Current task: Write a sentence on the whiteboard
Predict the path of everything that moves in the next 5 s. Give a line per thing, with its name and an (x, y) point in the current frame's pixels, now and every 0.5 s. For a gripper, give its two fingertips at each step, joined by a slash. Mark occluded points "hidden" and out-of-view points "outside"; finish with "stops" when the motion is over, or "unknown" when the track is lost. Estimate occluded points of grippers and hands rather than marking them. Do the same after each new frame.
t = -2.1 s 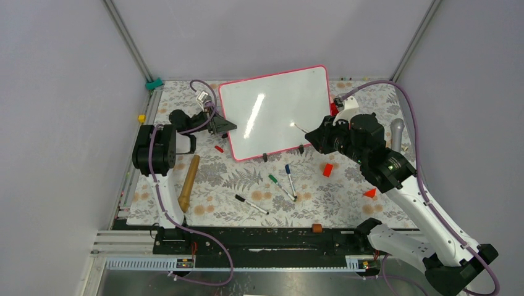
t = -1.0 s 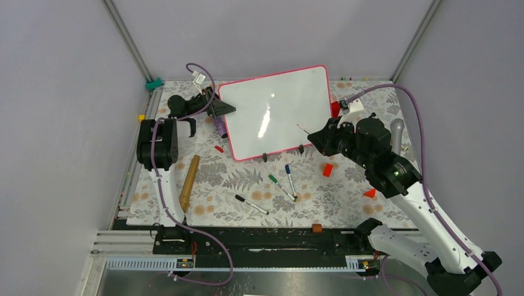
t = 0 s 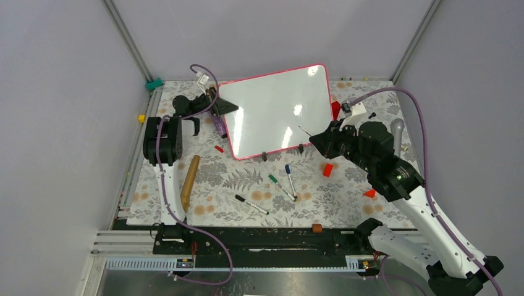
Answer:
robot's left gripper: (237, 105)/(237, 106) (238, 107)/(238, 108) (238, 108)/(238, 109) (239, 112)/(239, 114) (244, 113)/(244, 120) (241, 109)/(241, 119) (234, 111)/(236, 119) (232, 112)/(236, 120) (235, 110)/(237, 116) stops

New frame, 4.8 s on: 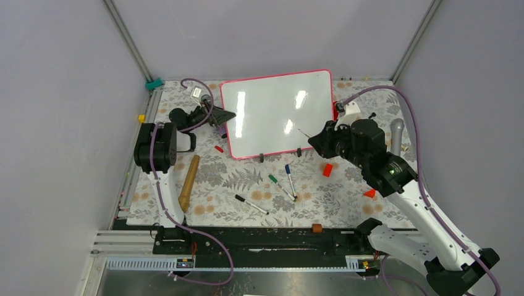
robot's left gripper: (232, 111)/(234, 113) (227, 114)/(231, 117) (203, 115)/(210, 115) (178, 127)/(195, 123) (172, 143)/(192, 136) (166, 151)/(185, 141) (164, 150)/(184, 139) (170, 151)/(186, 137) (201, 148)/(219, 140) (213, 138)/(222, 130) (224, 129)/(230, 125)

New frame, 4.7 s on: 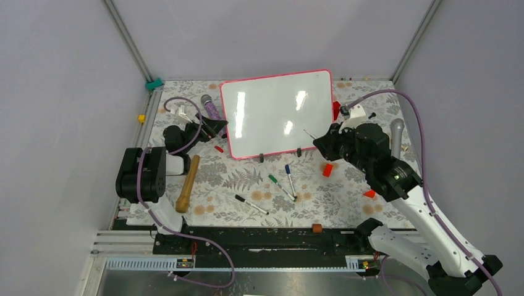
pink-framed whiteboard: (278, 114) (278, 114) (278, 114) (278, 114) (278, 114) (278, 114) (278, 114) (278, 114) (279, 116) (281, 120) (283, 126)
thin white marker with red tip: (315, 139) (314, 140) (314, 140) (326, 126) (331, 108) (337, 90) (340, 76) hidden hidden hidden hidden
robot's left gripper: (218, 125)/(226, 121) (231, 138)/(236, 135) (236, 143)/(238, 142) (235, 144)/(238, 141) (231, 142)/(235, 139) (230, 139)/(235, 136) (231, 135)/(236, 132) (232, 133)/(236, 131) (236, 132)/(238, 131) (237, 136)/(239, 135) (239, 142)/(240, 142)
robot's right gripper: (315, 140)/(317, 140) (313, 141)/(315, 140) (313, 141)/(315, 140) (324, 124)/(326, 125) (352, 98)/(354, 99) (345, 76)/(346, 78) (336, 73)/(336, 74) (320, 76)/(321, 77) (321, 88)/(321, 90) (325, 91)/(325, 93) (329, 92)/(330, 94)

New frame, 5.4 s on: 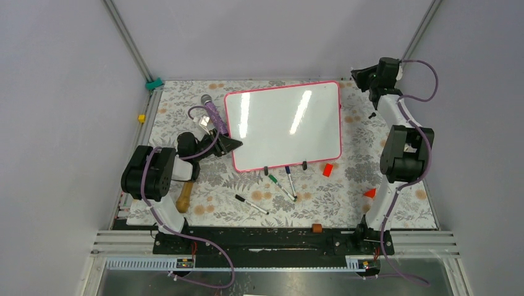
thin white marker with red tip: (355, 76) (344, 83) hidden hidden hidden hidden (349, 91) (360, 99) (374, 109) stops
robot's left gripper: (239, 143)/(241, 142) (239, 143)/(241, 142) (239, 143)/(241, 142) (239, 147)/(242, 147) (238, 152)/(242, 152) (239, 158)/(242, 158) (238, 157)/(244, 157) (237, 155)/(247, 154) (240, 152)/(248, 153) (247, 151)/(250, 151) (247, 151)/(249, 153)
robot's right gripper: (352, 72)/(352, 74) (340, 81)/(340, 82) (328, 89)/(329, 91) (329, 97)/(330, 99) (330, 101)/(330, 102) (330, 100)/(331, 101) (343, 92)/(343, 93) (360, 93)/(360, 94) (373, 105)/(374, 106) stops

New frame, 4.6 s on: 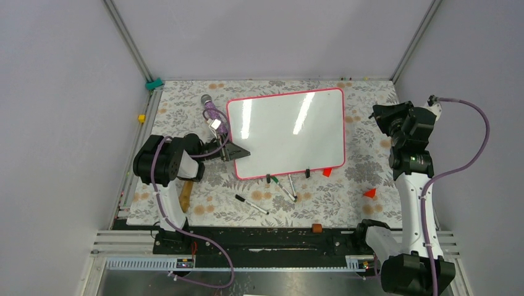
thin white marker with red tip: (377, 110) (376, 110) (375, 110) (370, 110) (344, 105) (327, 105) (319, 108) (311, 109) (304, 112) (300, 114) (299, 114)
robot's right gripper: (375, 106)/(376, 108) (373, 107)/(374, 108) (372, 107)/(373, 108) (367, 108)/(368, 109) (340, 102)/(341, 103) (324, 106)/(326, 107) (316, 109)/(317, 109) (308, 111)/(310, 111) (302, 112)/(304, 112) (298, 115)/(300, 115) (298, 115)/(299, 115)

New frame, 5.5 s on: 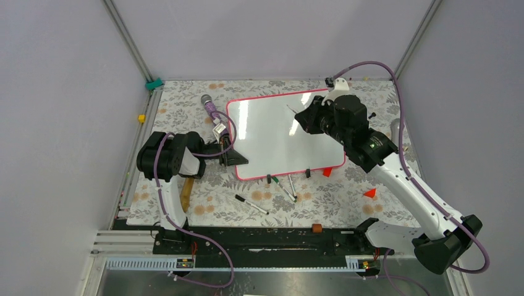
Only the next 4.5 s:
thin white marker with red tip: (298, 114) (283, 123) (281, 127) (279, 130) (278, 133) (283, 132) (293, 136) (297, 142) (287, 137) (282, 134)
robot's right gripper: (297, 116)/(298, 116) (280, 123)/(282, 122) (278, 128)/(280, 128) (280, 134)/(282, 133) (274, 132)/(276, 131) (280, 131)/(282, 130) (292, 135)/(294, 135) (296, 142)/(298, 141) (288, 142)/(289, 142) (282, 138)/(284, 138)

